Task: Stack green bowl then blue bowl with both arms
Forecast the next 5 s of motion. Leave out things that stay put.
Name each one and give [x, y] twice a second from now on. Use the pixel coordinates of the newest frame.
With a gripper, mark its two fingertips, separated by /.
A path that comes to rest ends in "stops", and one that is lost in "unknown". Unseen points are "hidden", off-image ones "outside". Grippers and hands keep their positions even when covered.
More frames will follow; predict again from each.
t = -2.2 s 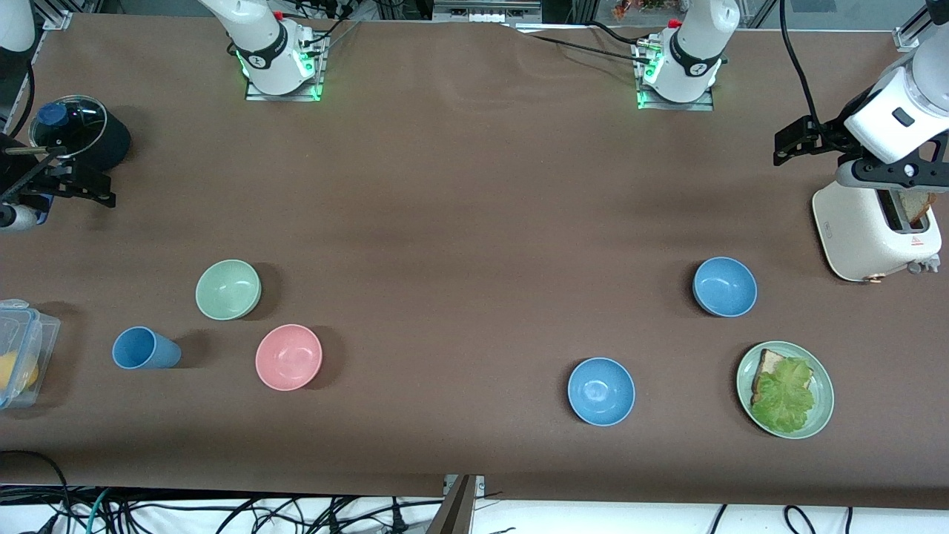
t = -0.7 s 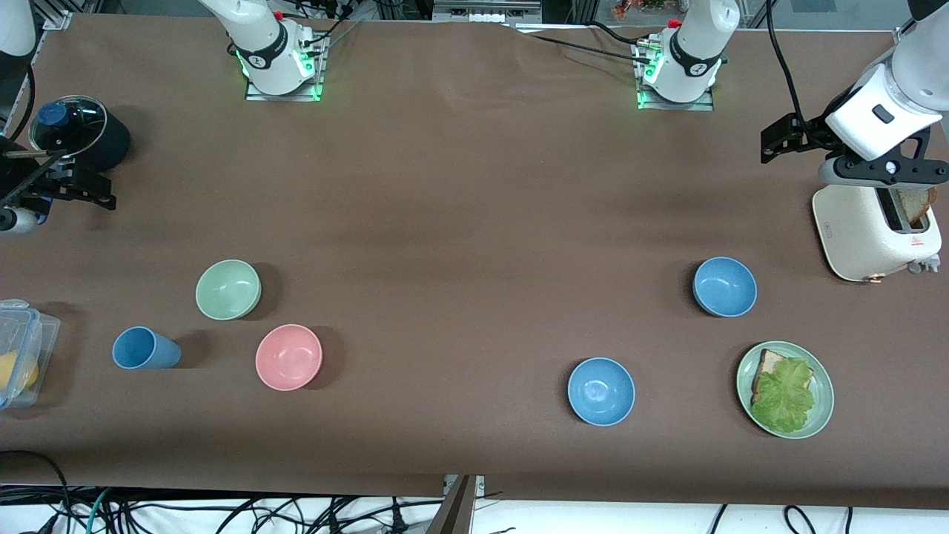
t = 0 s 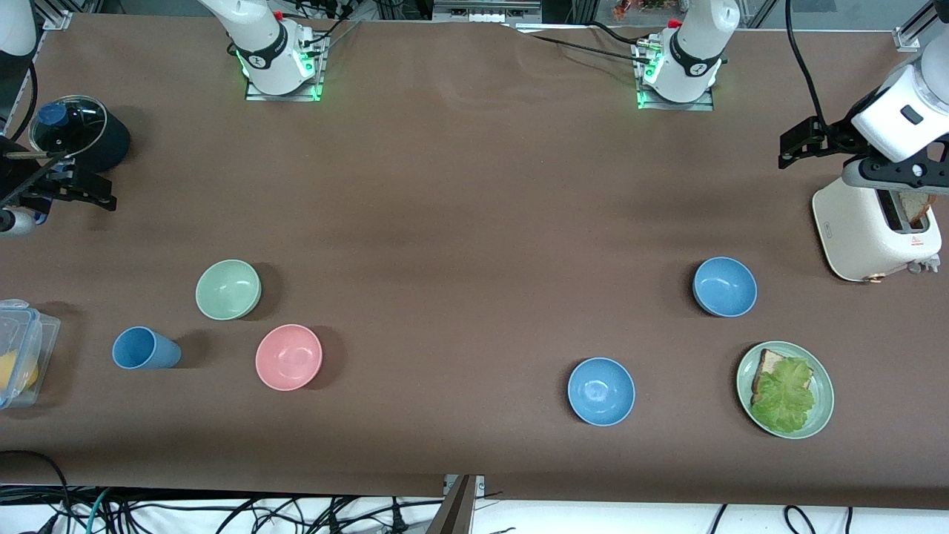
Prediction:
robot's right gripper: [50, 208]/[111, 205] [50, 208]/[111, 205] [50, 209]/[111, 205] [67, 224]/[124, 214] [75, 230]/[130, 219] [77, 240]/[128, 233] [106, 263]/[147, 262] [145, 282]/[183, 283] [172, 288]/[207, 289] [183, 289]/[217, 290] [203, 286]/[216, 286]

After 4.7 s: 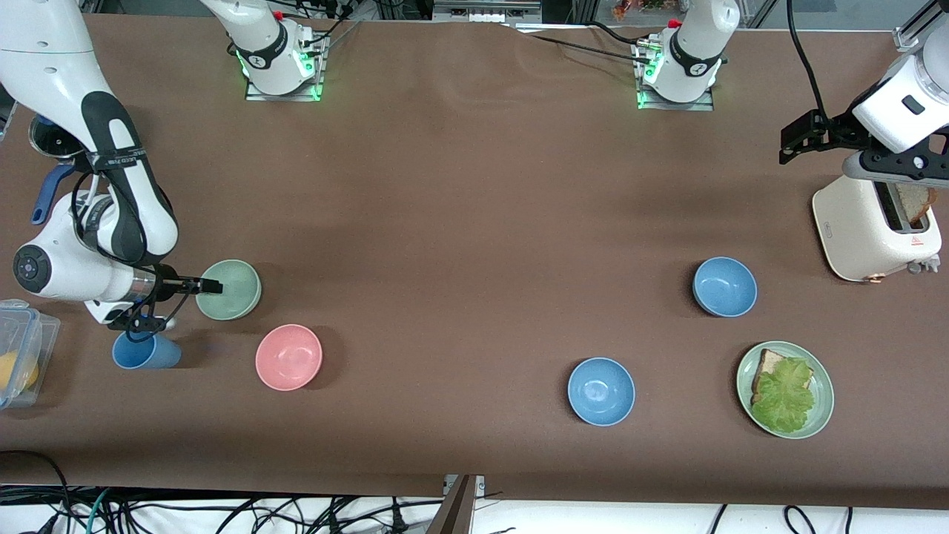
green bowl: [228, 289] [239, 289] [273, 288] [366, 275] [449, 264] [495, 254] [515, 246] stops
robot's left gripper: [783, 158]/[843, 164] [785, 158]/[844, 164] [786, 158]/[846, 164] [787, 159]/[847, 164] [785, 158]/[845, 164] [784, 158]/[844, 164] [784, 158]/[843, 164] [785, 160]/[844, 166] [800, 174]/[858, 177] [781, 237]/[832, 237] [761, 269]/[805, 269]
robot's right gripper: [191, 287]/[219, 288] [212, 288]/[214, 288] [242, 286]/[244, 286] [336, 271]/[338, 271] [426, 254]/[428, 254] [475, 241]/[477, 242] [490, 236]/[492, 237] [494, 235]/[495, 236] [492, 238]/[501, 241] [457, 245]/[492, 259] [348, 276]/[393, 279]

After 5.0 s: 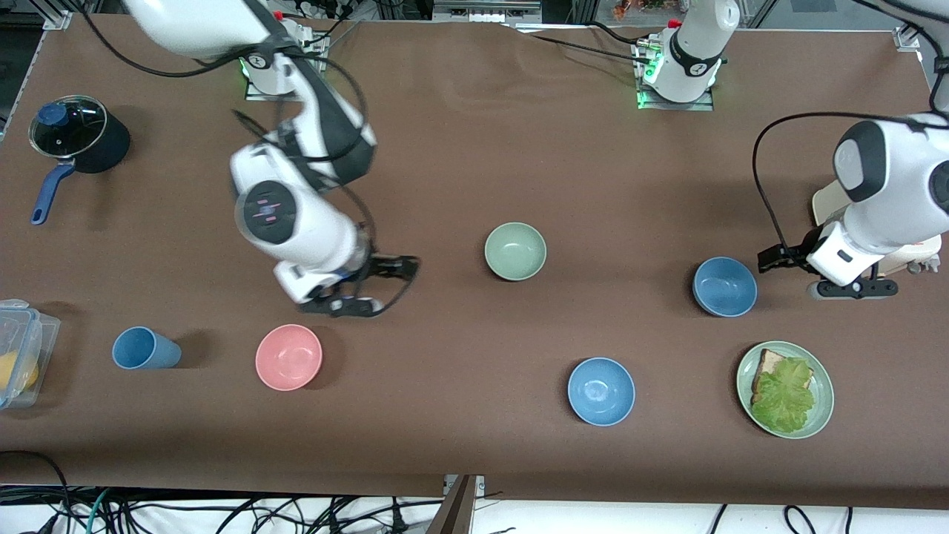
blue bowl: [725, 286] [725, 286] [724, 281] [722, 277] [704, 264] [650, 237] [576, 225] [527, 231] [522, 237] [519, 244] [518, 250]
robot's left gripper: [762, 268]/[807, 267] [740, 279]/[780, 279] [729, 275]/[766, 276] [736, 277]/[748, 278] [736, 273]/[739, 273] [679, 242]/[682, 243] [576, 216]/[578, 217] [549, 237]/[552, 238] [538, 240]/[541, 241] [544, 248]/[547, 248] [540, 253]/[546, 253]
robot's right gripper: [362, 273]/[407, 276] [209, 300]/[257, 299] [107, 272]/[160, 270] [93, 248]/[148, 247] [58, 228]/[118, 228] stops

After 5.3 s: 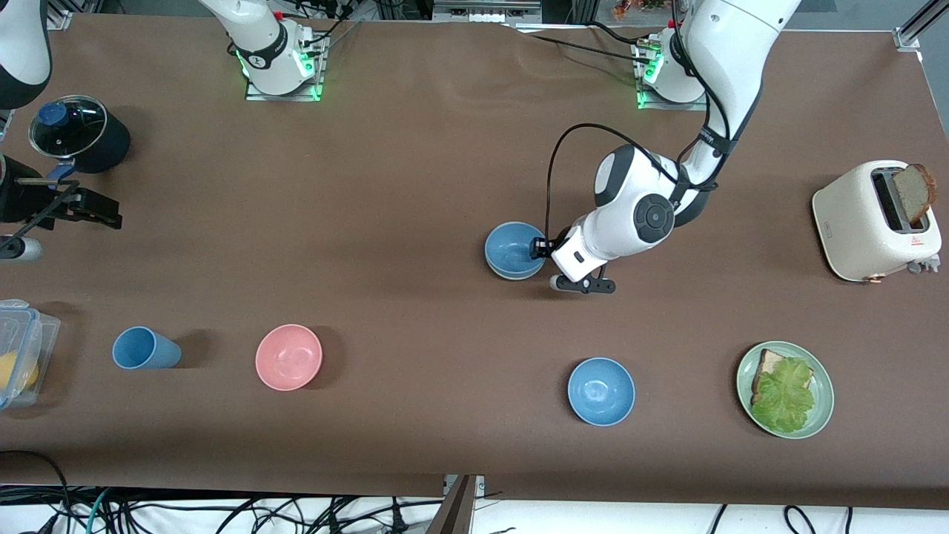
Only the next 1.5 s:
robot's left gripper: [533, 255]/[553, 257] [562, 261]/[602, 265] [692, 221]/[739, 221] [789, 181]/[844, 173]

